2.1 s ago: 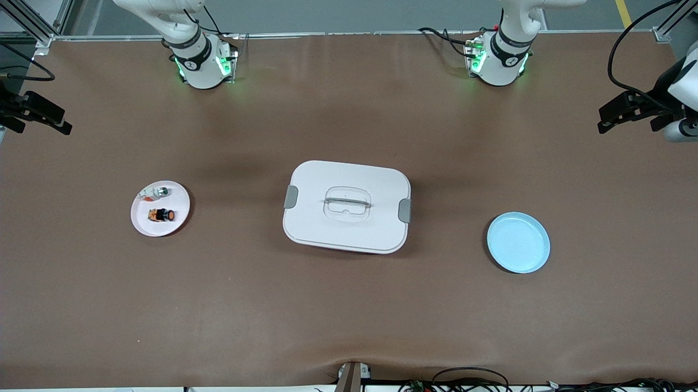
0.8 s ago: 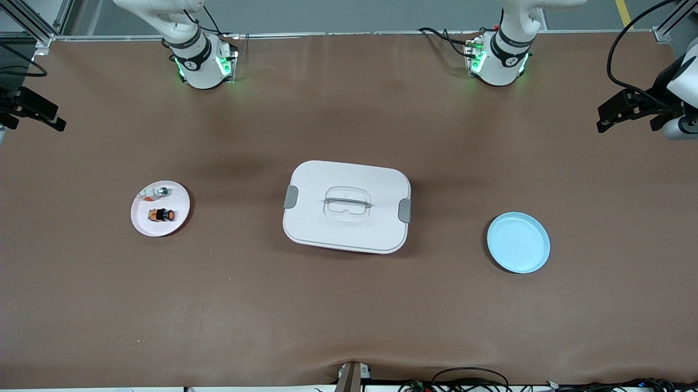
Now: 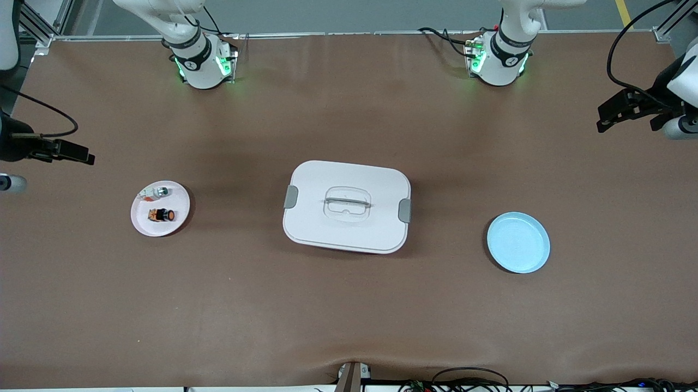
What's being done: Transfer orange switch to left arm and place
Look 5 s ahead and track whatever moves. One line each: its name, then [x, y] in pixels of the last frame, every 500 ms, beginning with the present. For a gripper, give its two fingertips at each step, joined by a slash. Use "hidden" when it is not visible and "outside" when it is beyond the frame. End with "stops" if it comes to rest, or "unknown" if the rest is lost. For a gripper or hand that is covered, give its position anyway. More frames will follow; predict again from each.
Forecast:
robot's left gripper: [600, 129]/[649, 127] [600, 129]/[649, 127] [599, 129]/[648, 127] [598, 129]/[647, 127] [598, 129]/[647, 128] [598, 129]/[647, 128] [597, 129]/[645, 128] [597, 129]/[645, 128] [596, 129]/[645, 128] [586, 128]/[635, 128] [588, 130]/[637, 130]
robot's right gripper: [53, 158]/[92, 161] [70, 169]/[106, 171] [98, 188]/[128, 188] [118, 207]/[146, 206] [129, 218]/[156, 216] [138, 218]/[164, 216] [142, 214]/[168, 212] [144, 215]/[170, 214] [145, 216]/[170, 215] [149, 216]/[168, 216] [152, 208]/[170, 212]

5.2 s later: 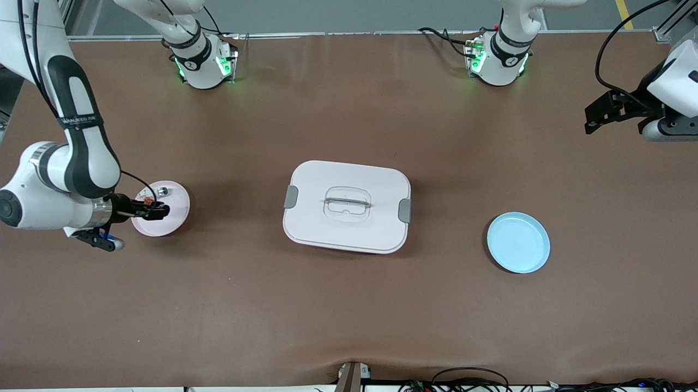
orange and black switch: [156, 208] [169, 196] [194, 185] [239, 187] [283, 189] [324, 188] [349, 187] [355, 187] [361, 186] stops
robot's left gripper: [588, 130]/[637, 130] [599, 129]/[648, 128] [605, 129]/[655, 127] [577, 126]/[621, 130] [479, 128]/[515, 139] [408, 145]/[438, 158] [376, 154]/[400, 163] [380, 172]/[397, 181] [365, 184]/[380, 191] [357, 185]/[372, 191] [353, 185]/[361, 188]
robot's right gripper: [148, 204]/[166, 211] [165, 190]/[182, 202] [193, 178]/[210, 195] [234, 173]/[250, 193] [279, 181]/[290, 205] [325, 181]/[333, 207] [356, 183]/[361, 210] [364, 180]/[367, 209] stops

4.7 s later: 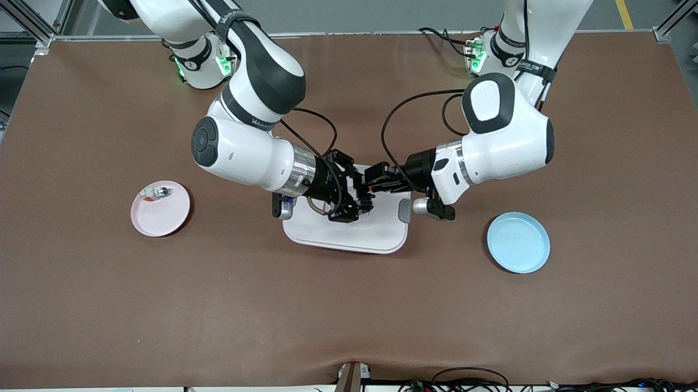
orange and black switch: [362, 187] [362, 188] [370, 199] [406, 222] [447, 233] [481, 233] [501, 234] [510, 236] [518, 237] stops
robot's left gripper: [353, 184]/[366, 189] [353, 186]/[361, 189] [358, 190]/[367, 194] [398, 212]/[409, 217] [443, 221]/[454, 228] [490, 226]/[498, 236] [510, 232]/[515, 243] [513, 234]/[516, 244] [528, 233]/[529, 242] [525, 234]/[527, 244] [538, 232]/[546, 261]
robot's right gripper: [365, 181]/[367, 209] [365, 181]/[367, 210] [362, 177]/[366, 215] [311, 182]/[329, 213] [231, 191]/[261, 208] [145, 191]/[181, 195] [88, 181]/[127, 180] [70, 173]/[111, 172] [69, 173]/[109, 172] [68, 173]/[108, 172] [61, 172]/[102, 171]

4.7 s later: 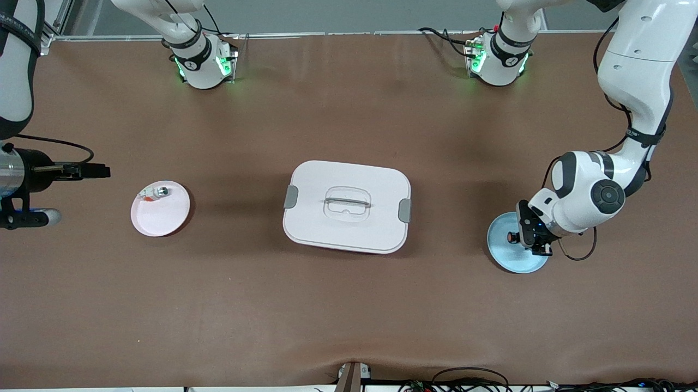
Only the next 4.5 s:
robot's left gripper: [526, 232]/[528, 247] [545, 231]/[558, 261] [565, 212]/[593, 240] [542, 206]/[580, 224] [549, 193]/[591, 198] [563, 178]/[607, 177] [598, 148]/[645, 142] [596, 131]/[644, 125] [594, 124]/[642, 118] [596, 124]/[644, 118]
robot's right gripper: [67, 173]/[108, 172] [54, 168]/[96, 168] [37, 159]/[82, 159] [23, 150]/[71, 150] [20, 150]/[67, 150] [16, 138]/[64, 139] [25, 133]/[71, 134] [31, 131]/[76, 131] stops

